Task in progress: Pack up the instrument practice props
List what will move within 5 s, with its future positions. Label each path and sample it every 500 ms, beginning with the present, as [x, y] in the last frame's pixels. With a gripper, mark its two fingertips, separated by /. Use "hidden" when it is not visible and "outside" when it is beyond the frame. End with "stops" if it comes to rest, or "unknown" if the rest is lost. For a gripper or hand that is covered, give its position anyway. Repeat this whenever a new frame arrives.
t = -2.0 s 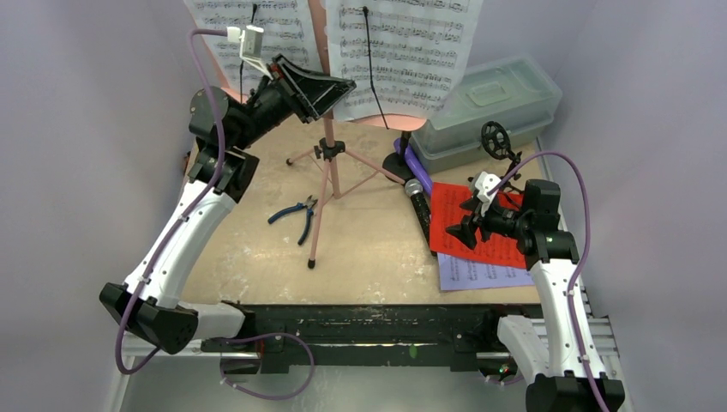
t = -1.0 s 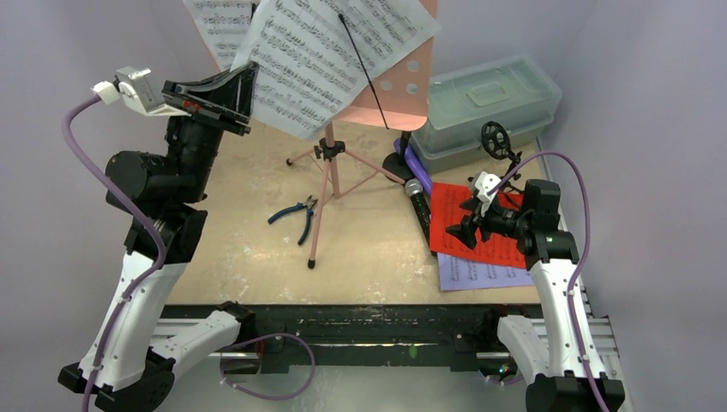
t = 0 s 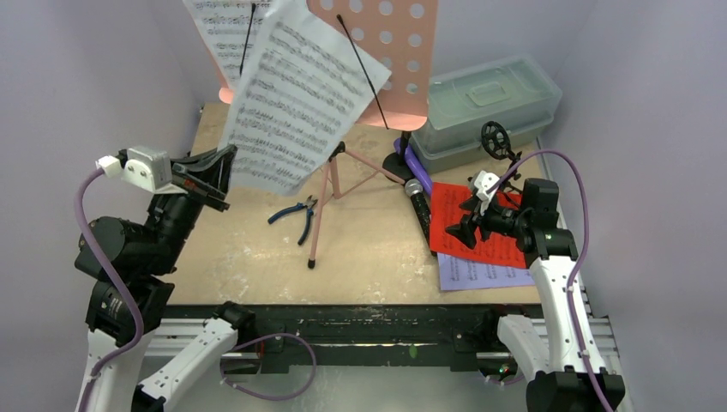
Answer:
white sheet music page: [300, 100] [316, 158] [343, 214] [330, 265] [363, 279] [387, 258] [413, 243] [442, 232] [434, 228] [463, 223] [482, 215]
lavender sheet music page: [486, 256] [486, 256] [486, 256] [486, 256] [486, 256] [486, 256] [492, 258] [499, 260] stops
robot's left gripper: [235, 143]/[235, 143] [263, 192]/[263, 192] [295, 230]/[295, 230] [309, 249]/[309, 249] [357, 253]/[357, 253] [400, 227]/[400, 227] [388, 217]/[393, 223] [337, 201]/[361, 220] [323, 203]/[350, 220] [312, 202]/[342, 218] [312, 203]/[342, 219]
robot's right gripper: [445, 228]/[458, 207] [444, 232]/[457, 209] [441, 241]/[450, 214] [440, 246]/[446, 213] [429, 261]/[423, 225] [419, 267]/[411, 237] [417, 239]/[417, 239] [443, 219]/[443, 219] [435, 220]/[435, 220] [464, 212]/[464, 212] [488, 210]/[489, 209]

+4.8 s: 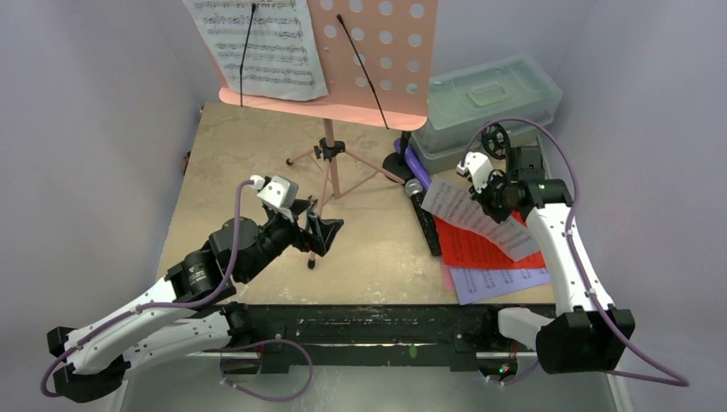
white sheet music page: [480, 219] [486, 207] [490, 203] [484, 218] stops
robot's left gripper: [311, 203]/[342, 219] [311, 203]/[342, 219] [312, 204]/[342, 220] [313, 204]/[343, 220] [313, 204]/[343, 221] [314, 204]/[345, 222] [315, 173]/[348, 195] [299, 110]/[335, 116] [307, 90]/[341, 82] [302, 93]/[334, 82] [286, 80]/[315, 70]
robot's right gripper: [484, 211]/[484, 210] [494, 203]/[497, 201] [492, 197]/[492, 197] [480, 209]/[480, 209] [484, 211]/[485, 210] [490, 202]/[505, 189] [469, 195]/[491, 176] [441, 220]/[455, 198] [438, 225]/[450, 203] stops

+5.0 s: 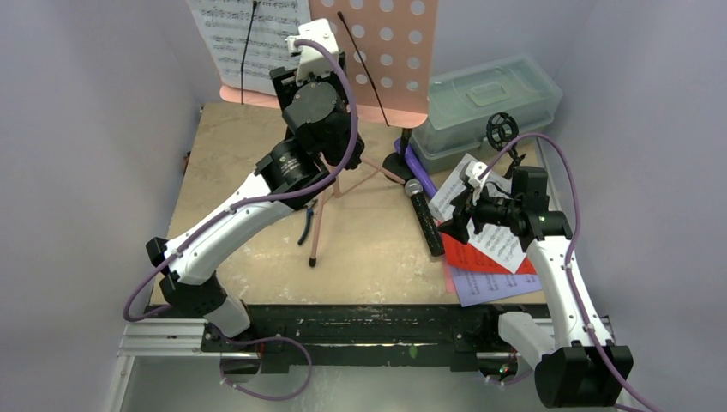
white sheet music page: [256, 39] [242, 28] [240, 23] [279, 38] [310, 102] [359, 221] [404, 236] [420, 232] [427, 226] [439, 223] [461, 222]
robot's left gripper: [286, 80]/[314, 70] [291, 77]/[291, 77] [282, 68]/[282, 68] [312, 102]/[312, 102] [332, 169]/[332, 169] [380, 226]/[380, 226] [399, 227]/[399, 227] [414, 250]/[414, 250] [418, 251]/[418, 251] [397, 236]/[415, 247] [358, 232]/[382, 244]
robot's right gripper: [437, 227]/[449, 204] [437, 227]/[449, 204] [437, 227]/[449, 204] [437, 228]/[449, 204] [435, 234]/[444, 210] [429, 230]/[428, 204] [427, 243]/[427, 219] [414, 211]/[431, 201] [436, 198]/[439, 197] [448, 188]/[448, 188] [471, 169]/[471, 169]

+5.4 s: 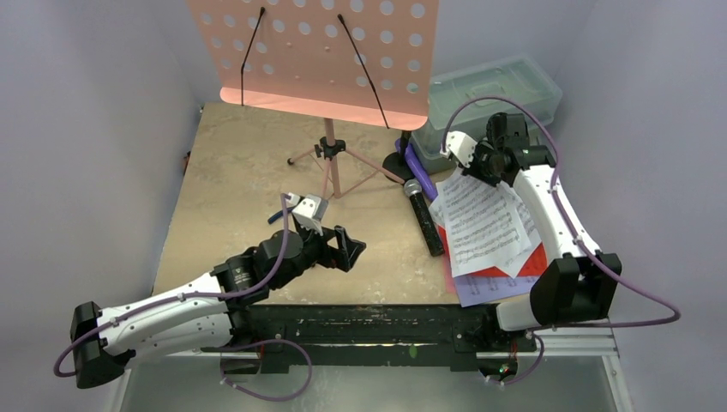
robot's left gripper: [337, 232]/[364, 243] [323, 231]/[351, 243] [314, 218]/[344, 235] [311, 200]/[342, 217] [310, 187]/[329, 193] [325, 189]/[328, 189] [325, 194]/[327, 194] [332, 196]/[334, 196] [323, 199]/[342, 199] [310, 189]/[332, 190] [311, 170]/[318, 164]
robot's right gripper: [480, 173]/[480, 173] [478, 168]/[478, 166] [470, 191]/[479, 173] [441, 211]/[454, 187] [428, 234]/[433, 206] [427, 236]/[432, 208] stops

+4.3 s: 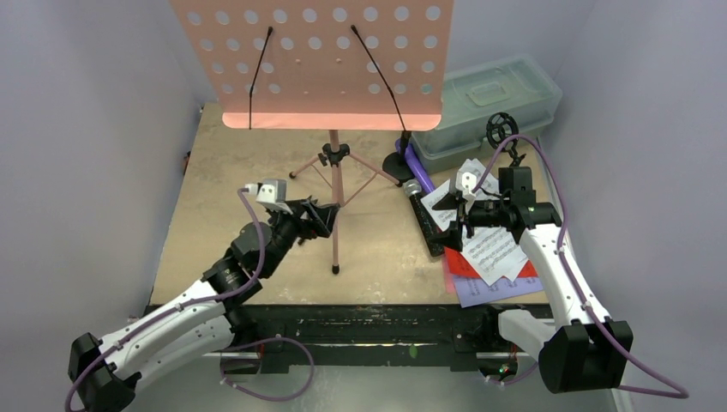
robot's left gripper: [311, 200]/[337, 203] [315, 178]/[328, 175] [315, 167]/[318, 159] [323, 159]/[323, 156] [325, 156]/[325, 156] [320, 171]/[318, 158] [294, 185]/[316, 191] [296, 163]/[317, 178] [309, 151]/[326, 168] [321, 154]/[327, 161] [326, 159]/[327, 160]

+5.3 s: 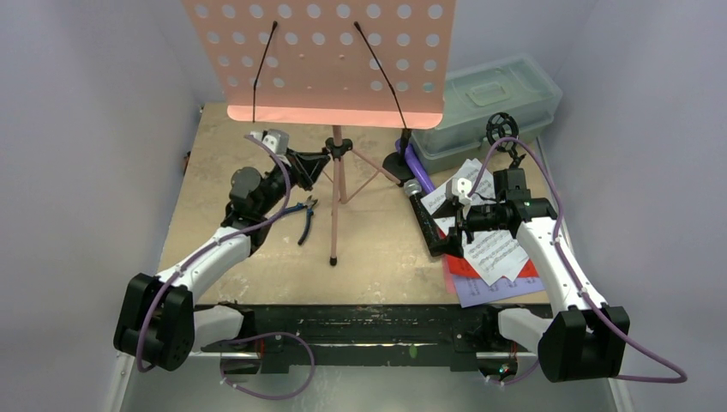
robot's left gripper: [326, 155]/[327, 156] [327, 157]/[330, 155] [323, 158]/[331, 155] [322, 157]/[329, 154] [327, 153]/[328, 150] [327, 152]/[327, 151] [317, 160]/[314, 147] [301, 179]/[313, 173] [294, 164]/[322, 182] [311, 140]/[338, 158] [313, 136]/[339, 153]

